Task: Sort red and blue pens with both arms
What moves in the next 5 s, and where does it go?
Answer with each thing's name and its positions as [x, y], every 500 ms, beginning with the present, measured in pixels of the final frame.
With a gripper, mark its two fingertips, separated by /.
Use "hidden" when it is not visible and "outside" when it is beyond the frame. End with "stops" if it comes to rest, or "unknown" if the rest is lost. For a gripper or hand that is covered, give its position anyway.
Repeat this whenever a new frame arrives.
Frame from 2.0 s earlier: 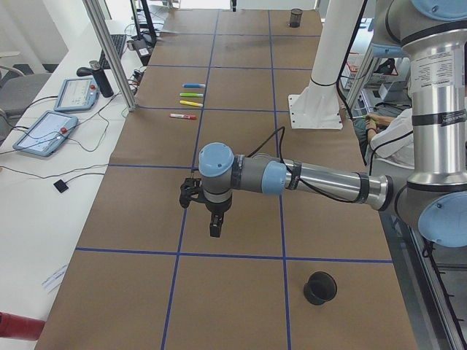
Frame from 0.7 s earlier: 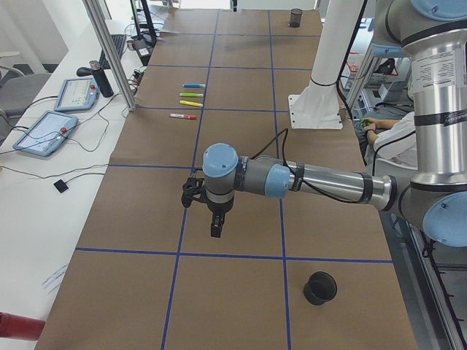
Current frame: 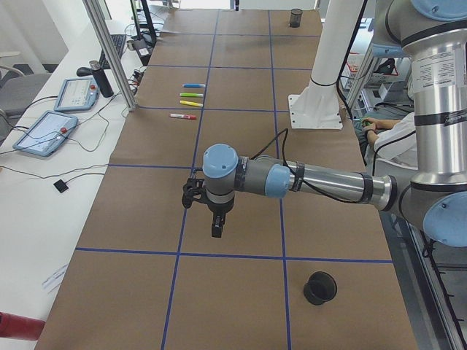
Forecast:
robot's left gripper: [218, 234]/[223, 210] [218, 234]/[223, 209] [217, 233]/[222, 208] [216, 230]/[221, 205] [212, 220]/[218, 196] [193, 184]/[199, 164] [184, 147]/[190, 132] [183, 134]/[188, 122] [187, 124]/[191, 113] [188, 120]/[190, 111] [191, 121]/[193, 113]
robot's right gripper: [238, 14]/[237, 8] [237, 14]/[236, 8] [237, 14]/[236, 9] [237, 14]/[235, 9] [237, 15]/[236, 10] [236, 16]/[235, 11] [236, 17]/[235, 12] [237, 18]/[235, 13] [237, 20]/[235, 15] stops

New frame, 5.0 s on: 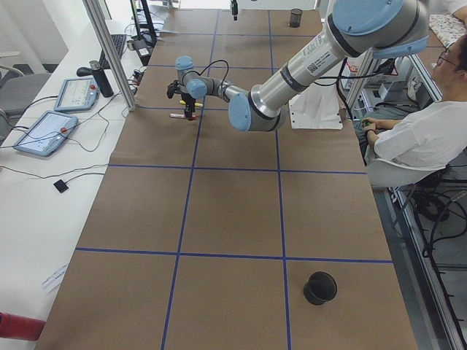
red and white marker: [183, 117] [183, 117] [183, 117] [181, 124] [168, 153] [152, 188] [136, 224] [147, 258] [169, 282] [210, 291] [243, 292]
robot's left gripper: [191, 121]/[193, 113] [193, 121]/[195, 115] [193, 120]/[194, 118] [192, 126]/[193, 123] [184, 146]/[184, 143] [160, 181]/[161, 177] [156, 233]/[157, 229] [167, 262]/[168, 258] [188, 278]/[188, 273] [225, 289]/[224, 283] [263, 285]/[261, 279]

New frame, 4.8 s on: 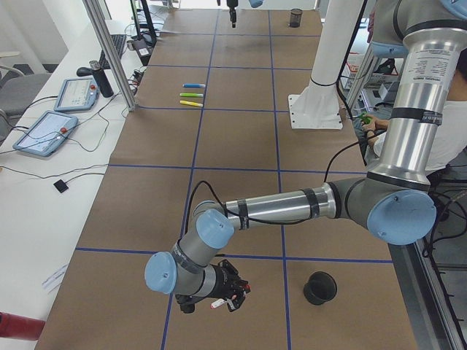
red and white marker: [230, 296] [257, 288] [291, 280] [325, 271] [328, 273] [331, 276] [332, 278] [328, 281] [324, 283] stops
robot's left gripper: [246, 291]/[244, 285] [278, 278]/[275, 272] [317, 272]/[313, 267] [333, 263]/[329, 258] [346, 261]/[342, 256] [349, 263]/[344, 259] [344, 267]/[339, 263] [340, 278]/[320, 259] [293, 280]/[276, 255] [241, 289]/[237, 260] [202, 279]/[207, 250]
robot's right gripper: [234, 30]/[233, 24] [234, 31]/[232, 25] [234, 32]/[232, 26] [235, 33]/[233, 27] [235, 34]/[233, 27] [235, 34]/[233, 28] [235, 34]/[233, 28] [235, 34]/[233, 28] [233, 34]/[231, 28] [229, 35]/[227, 29] [219, 42]/[219, 35]

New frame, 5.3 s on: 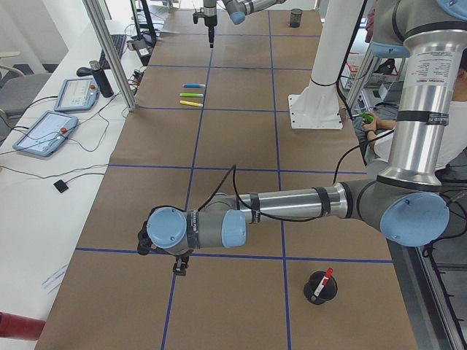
blue marker: [194, 85] [194, 85] [194, 85] [194, 85] [193, 84] [193, 81] [199, 59] [205, 38] [219, 27] [233, 16] [248, 8]
robot's left gripper: [186, 266]/[191, 237] [176, 251]/[182, 223] stops
robot's right gripper: [213, 50]/[213, 44] [202, 66]/[204, 59] [201, 85]/[203, 78] [203, 90]/[205, 83] [204, 90]/[204, 87] [201, 85]/[202, 84] [202, 64]/[203, 63] [212, 43]/[213, 42] [224, 26]/[224, 25] [241, 14]/[241, 13] [260, 6]/[259, 5]

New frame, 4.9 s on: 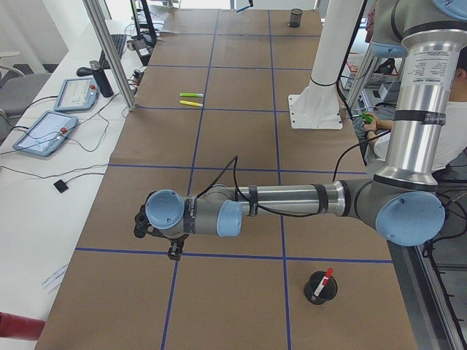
blue marker: [244, 8] [262, 6] [279, 4] [296, 1] [297, 3] [297, 4] [297, 9] [296, 15] stops
robot's left gripper: [180, 251]/[186, 224] [179, 250]/[185, 223] [176, 248]/[184, 221] [174, 244]/[183, 218] [174, 235]/[183, 209] [175, 230]/[185, 203] [177, 225]/[186, 199] [178, 226]/[187, 200] [178, 227]/[186, 200] [178, 228]/[187, 202] [176, 238]/[184, 212]
robot's right gripper: [255, 8]/[255, 7] outside outside outside outside outside [304, 0]/outside [303, 4]/[304, 3] [297, 4]/[298, 1] [280, 10]/[279, 7] [262, 10]/[258, 8]

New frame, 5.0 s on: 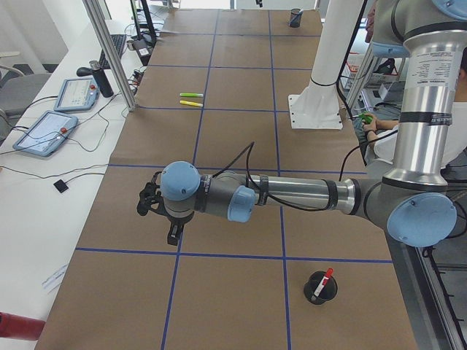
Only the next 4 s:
robot's left gripper: [175, 239]/[184, 212] [175, 244]/[183, 218] [180, 244]/[185, 217] [182, 244]/[186, 218] [182, 243]/[186, 217] [187, 245]/[191, 219] [191, 247]/[194, 221] [190, 246]/[194, 220] [188, 244]/[193, 219]
robot's right gripper: [261, 10]/[258, 8] [242, 7]/[240, 3] [233, 10]/[231, 5] [227, 12]/[226, 6] [225, 13]/[224, 6] [229, 12]/[228, 5] stops

